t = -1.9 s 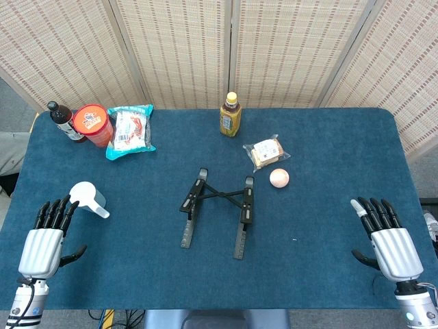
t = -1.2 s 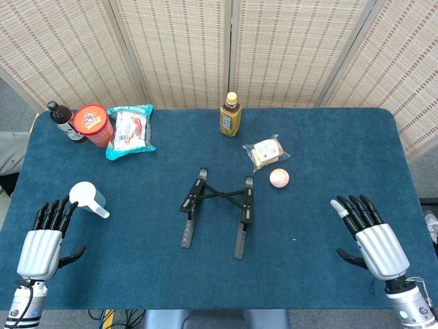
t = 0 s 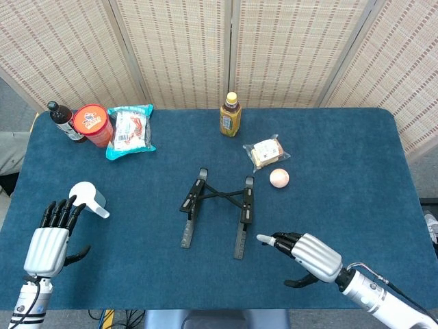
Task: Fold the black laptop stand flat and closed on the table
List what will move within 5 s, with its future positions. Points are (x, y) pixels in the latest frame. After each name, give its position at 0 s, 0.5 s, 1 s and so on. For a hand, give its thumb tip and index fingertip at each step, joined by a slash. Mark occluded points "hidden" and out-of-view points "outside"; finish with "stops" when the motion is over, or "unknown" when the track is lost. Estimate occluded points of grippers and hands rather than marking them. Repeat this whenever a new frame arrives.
black laptop stand: (218, 209) (218, 209) (218, 209) (218, 208) (220, 203) (222, 195) stops
left robot hand: (90, 246)/(85, 204) (89, 246)/(84, 204) (87, 247)/(82, 205) (83, 249)/(78, 206) (81, 250)/(75, 208) (79, 251)/(72, 208) (80, 251)/(74, 208) (83, 249)/(77, 207) (80, 251)/(74, 208) stops
right robot hand: (285, 282)/(257, 237) (274, 283)/(242, 241) (257, 276)/(225, 236) (240, 258)/(212, 219) (235, 229)/(213, 186) (238, 209)/(220, 163) (240, 211)/(223, 164) (251, 228)/(232, 183) (250, 226)/(233, 184) (248, 225)/(232, 185) (249, 222)/(235, 182)

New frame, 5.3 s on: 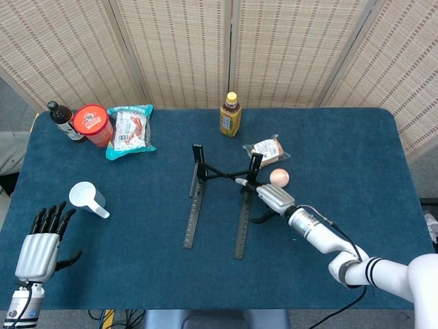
left robot hand: (81, 252)/(75, 210) (80, 252)/(74, 210) (82, 252)/(76, 210) (80, 254)/(73, 212) (77, 256)/(70, 214) (74, 258)/(66, 215) (71, 259)/(62, 217) (69, 260)/(60, 217) (75, 257)/(67, 215) (80, 253)/(74, 210) (89, 245)/(83, 203)
right robot hand: (250, 220)/(236, 180) (251, 224)/(234, 183) (243, 230)/(222, 186) (219, 229)/(196, 185) (192, 225)/(168, 182) (185, 222)/(164, 180) (187, 215)/(171, 175) (188, 212)/(173, 171) (204, 210)/(185, 162) (239, 201)/(222, 146) (256, 198)/(243, 143)

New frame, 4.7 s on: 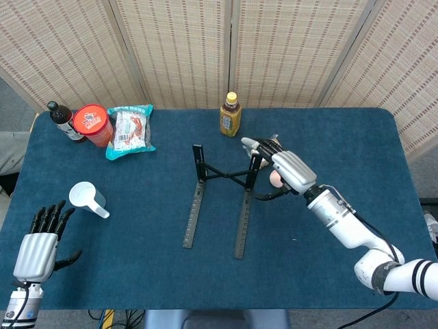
black laptop stand: (222, 195) (222, 195) (222, 197) (220, 205) (219, 212) stops
left robot hand: (81, 251)/(75, 208) (94, 241)/(89, 199) (101, 242)/(99, 200) (105, 237)/(107, 195) (120, 224)/(128, 186) (152, 206)/(168, 174) (174, 197)/(190, 165) (183, 196)/(198, 162) (188, 198)/(202, 163) stops
right robot hand: (255, 197)/(242, 140) (257, 199)/(244, 145) (255, 209)/(240, 155) (265, 224)/(247, 169) (276, 233)/(251, 181) (270, 234)/(236, 195) (256, 243)/(216, 213) (248, 236)/(213, 205) stops

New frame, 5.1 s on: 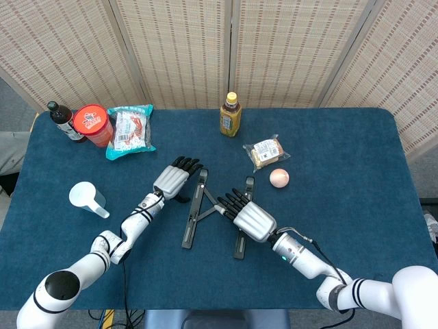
black laptop stand: (219, 212) (219, 212) (218, 212) (214, 210) (210, 209) stops
left robot hand: (190, 199)/(203, 165) (190, 199)/(203, 166) (190, 200)/(203, 166) (191, 200)/(204, 167) (192, 200)/(205, 167) (189, 199)/(202, 164) (177, 189)/(187, 153) (167, 186)/(174, 149) (162, 186)/(168, 149) stops
right robot hand: (246, 234)/(215, 206) (246, 235)/(215, 209) (243, 234)/(211, 207) (236, 234)/(204, 206) (227, 232)/(194, 204) (223, 231)/(188, 205) (230, 237)/(189, 216) (229, 237)/(187, 219) (226, 234)/(186, 219) (223, 232)/(184, 219) (221, 232)/(182, 219)

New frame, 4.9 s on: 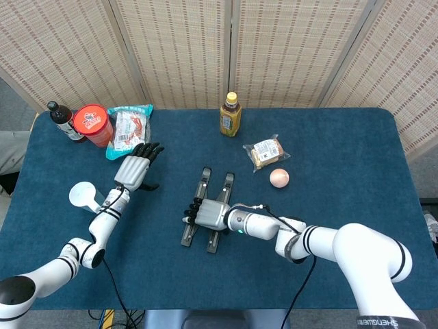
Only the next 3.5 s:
left robot hand: (159, 185)/(164, 148) (160, 185)/(165, 148) (160, 186)/(165, 148) (162, 186)/(168, 147) (154, 189)/(159, 150) (115, 203)/(114, 161) (88, 221)/(81, 178) (73, 231)/(62, 188)
right robot hand: (222, 232)/(183, 219) (220, 230)/(179, 216) (216, 228)/(186, 215) (214, 225)/(178, 208) (245, 210)/(215, 180) (310, 204)/(297, 163) (339, 221)/(333, 177) (354, 232)/(352, 186)

